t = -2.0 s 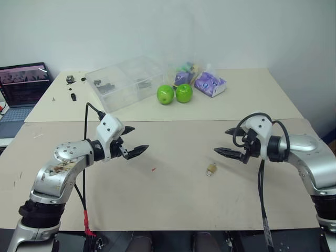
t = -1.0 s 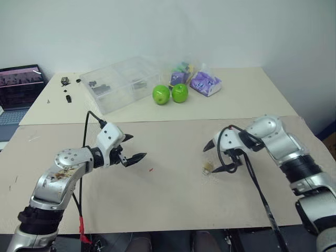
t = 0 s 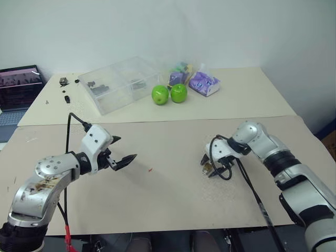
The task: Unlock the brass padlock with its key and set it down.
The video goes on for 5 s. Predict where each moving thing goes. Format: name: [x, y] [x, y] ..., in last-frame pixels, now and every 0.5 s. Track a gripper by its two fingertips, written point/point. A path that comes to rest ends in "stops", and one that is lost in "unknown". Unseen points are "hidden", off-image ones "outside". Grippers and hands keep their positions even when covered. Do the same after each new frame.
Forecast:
brass padlock: [207, 169] [206, 166] [159, 152] [146, 162] [144, 165] [144, 165] [146, 165] [146, 165] [146, 164] [150, 161] [165, 152]
small silver key: [211, 164] hidden hidden hidden [151, 161] [151, 161] [153, 161] [153, 161] [153, 161] [157, 158] [172, 150]
left gripper: [121, 138]/[138, 154] [121, 137]/[137, 153] [114, 128]/[131, 143] [112, 126]/[130, 142] [113, 128]/[130, 144] [118, 137]/[131, 154] [134, 142]/[146, 158] [146, 153]/[156, 169] [145, 157]/[153, 171] [149, 158]/[152, 164] [164, 149]/[167, 156]
right gripper: [201, 165]/[208, 177] [203, 165]/[206, 172] [156, 151]/[157, 158] [143, 158]/[142, 163] [153, 149]/[149, 164] [183, 148]/[181, 167] [198, 145]/[195, 166] [204, 143]/[199, 164] [204, 142]/[199, 163] [204, 142]/[199, 163] [205, 148]/[201, 170]

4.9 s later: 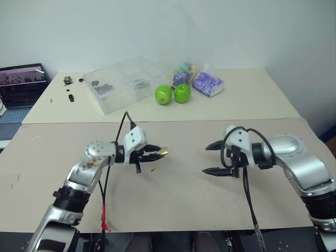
brass padlock: [162, 152] [175, 153] [181, 155] [180, 159] stops
small silver key: [169, 150] [184, 151] [190, 152] [189, 156] [188, 157] [188, 157] [190, 155] [189, 156] [190, 157] stops
left gripper: [161, 148]/[164, 155] [174, 152]/[177, 157] [180, 154]/[182, 159] [178, 157]/[182, 162] [178, 158]/[181, 163] [178, 158]/[181, 163] [178, 156]/[182, 162] [178, 156]/[182, 162] [179, 155]/[182, 162] stops
right gripper: [205, 149]/[202, 171] [202, 143]/[198, 168] [197, 144]/[194, 170] [195, 152]/[193, 163] [193, 152]/[191, 160] [192, 151]/[190, 159] [191, 151]/[188, 159] [190, 153]/[188, 158] [190, 155]/[188, 159] [192, 154]/[190, 164] [195, 153]/[192, 169]

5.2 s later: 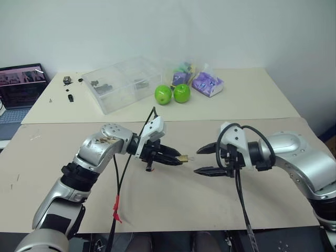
small silver key: [191, 159] [187, 157] [194, 153] [196, 154] [194, 153] [192, 154] [192, 154] [190, 156] stops
right gripper: [196, 153]/[193, 171] [195, 143]/[192, 163] [191, 143]/[189, 164] [187, 142]/[185, 162] [188, 140]/[186, 161] [188, 143]/[187, 164] [185, 146]/[184, 162] [183, 153]/[182, 159] stops

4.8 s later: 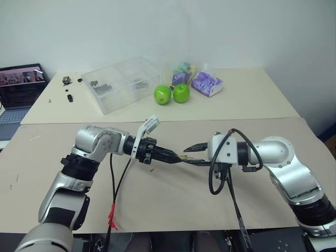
brass padlock: [181, 157] [182, 157] [182, 156] [182, 154] [185, 150] [195, 138] [195, 137] [195, 136] [195, 136] [196, 139] [201, 138]
small silver key: [191, 158] [192, 158] [192, 157] [192, 155] [197, 151] hidden hidden hidden hidden hidden hidden
left gripper: [179, 156]/[183, 161] [180, 157]/[184, 161] [180, 155]/[183, 160] [180, 153]/[186, 162] [172, 146]/[178, 153] [168, 127]/[174, 143] [175, 124]/[181, 144] [179, 126]/[186, 146] [183, 129]/[189, 143] [190, 126]/[192, 130] [195, 131]/[196, 133]
right gripper: [183, 151]/[182, 161] [184, 152]/[183, 161] [181, 154]/[181, 160] [181, 152]/[181, 158] [187, 148]/[185, 153] [199, 136]/[195, 141] [200, 134]/[195, 141] [200, 133]/[195, 141] [200, 133]/[195, 140] [201, 137]/[197, 144] [205, 135]/[201, 142]

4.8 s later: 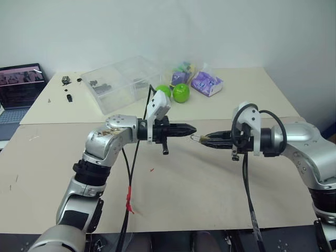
left gripper: [195, 129]/[197, 131] [194, 135]/[195, 137] [191, 125]/[193, 127] [194, 125]/[195, 127] [195, 133]/[197, 135] [194, 134]/[196, 136] [193, 132]/[195, 134] [192, 130]/[193, 133] [190, 130]/[191, 132] [184, 126]/[186, 128] [183, 125]/[185, 127]

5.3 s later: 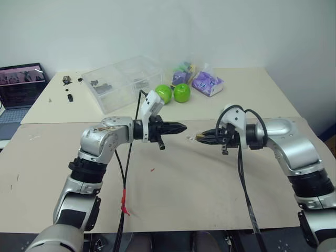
brass padlock: [197, 138] [193, 133] [192, 124] [190, 122] [189, 121] [190, 119] [209, 129] [200, 146] [189, 154] [180, 161] [183, 164]
left gripper: [186, 126]/[187, 128] [187, 128]/[188, 130] [186, 129]/[188, 131] [187, 129]/[188, 131] [187, 129]/[189, 131] [188, 129]/[190, 131] [187, 129]/[189, 131] [170, 122]/[172, 125] [160, 114]/[165, 134] [162, 115]/[167, 139] [166, 120]/[169, 144]
right gripper: [200, 134]/[196, 140] [196, 129]/[193, 135] [196, 120]/[192, 127] [194, 117]/[190, 124] [193, 116]/[189, 123] [194, 114]/[190, 121] [213, 125]/[208, 131] [203, 142]/[200, 148] [193, 149]/[189, 156] [191, 155]/[188, 163] [227, 153]/[223, 168]

